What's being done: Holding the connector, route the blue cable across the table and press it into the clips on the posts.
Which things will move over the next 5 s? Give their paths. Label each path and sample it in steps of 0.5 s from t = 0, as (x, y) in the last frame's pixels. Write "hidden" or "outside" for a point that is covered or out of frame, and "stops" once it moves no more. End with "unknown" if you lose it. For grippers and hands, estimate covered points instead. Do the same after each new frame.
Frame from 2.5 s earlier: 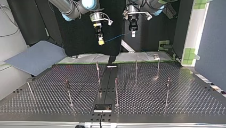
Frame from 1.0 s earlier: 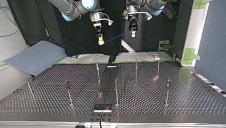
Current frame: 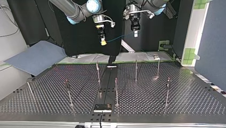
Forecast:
blue cable with connector: (136, 33) (137, 35) (137, 38) (139, 41) (144, 46) (148, 51) (154, 58) (159, 63) (162, 64) (164, 65) (164, 64)
robot's left gripper: (136, 36) (136, 36) (137, 37) (142, 44) (151, 50) (158, 54) (166, 63) (175, 72) (182, 79) (186, 82) (185, 88)
robot's right gripper: (104, 42) (104, 39) (109, 45) (113, 54) (118, 59) (122, 64) (127, 69) (132, 72) (136, 78) (142, 81) (141, 83)

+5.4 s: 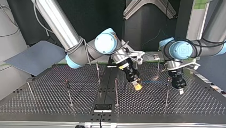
blue cable with connector: (164, 64) (162, 63) (160, 62) (157, 61) (154, 59) (153, 58) stops
robot's left gripper: (182, 94) (183, 94) (184, 87) (178, 79) (175, 72) (175, 72) (168, 72) (163, 78) (160, 87) stops
robot's right gripper: (138, 85) (136, 86) (135, 86) (134, 86) (134, 86) (133, 86) (133, 86) (132, 86) stops

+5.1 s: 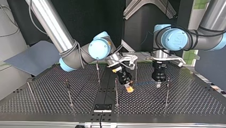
blue cable with connector: (152, 59) (152, 59) (152, 59) (153, 61) (156, 63) (157, 64) (157, 64) (156, 65) (159, 65) (158, 66) (157, 66)
robot's left gripper: (159, 87) (158, 85) (159, 80) (154, 71) (148, 66) (146, 62) (144, 62) (144, 65) (146, 67) (148, 73) (147, 72)
robot's right gripper: (131, 87) (130, 87) (131, 84) (129, 76) (124, 68) (123, 64) (122, 64) (120, 65) (119, 67) (116, 69) (114, 70)

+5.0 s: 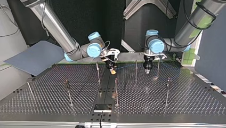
blue cable with connector: (157, 66) (157, 66) (156, 66) (156, 65) (155, 65) (154, 65) (154, 65) (154, 65) (153, 66) (153, 66) (150, 68)
robot's left gripper: (147, 72) (145, 70) (144, 63) (138, 59) (128, 59) (125, 63) (124, 68) (125, 67) (124, 68) (127, 69) (129, 72)
robot's right gripper: (114, 70) (114, 70) (114, 70) (114, 70) (112, 70) (110, 69) (110, 69) (111, 69) (111, 69) (109, 72) (106, 77)

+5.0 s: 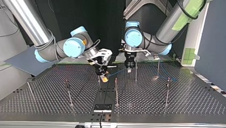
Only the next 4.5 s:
blue cable with connector: (150, 68) (144, 69) (142, 71) (142, 72) (140, 75) (138, 76) (138, 75) (136, 73) (134, 71) (133, 69)
robot's left gripper: (129, 72) (131, 78) (132, 82) (129, 85) (129, 90) (130, 92) (129, 88) (129, 83) (129, 75) (119, 72)
robot's right gripper: (106, 77) (102, 82) (99, 81) (98, 81) (93, 83) (89, 85) (89, 85) (88, 85) (85, 86) (81, 88)

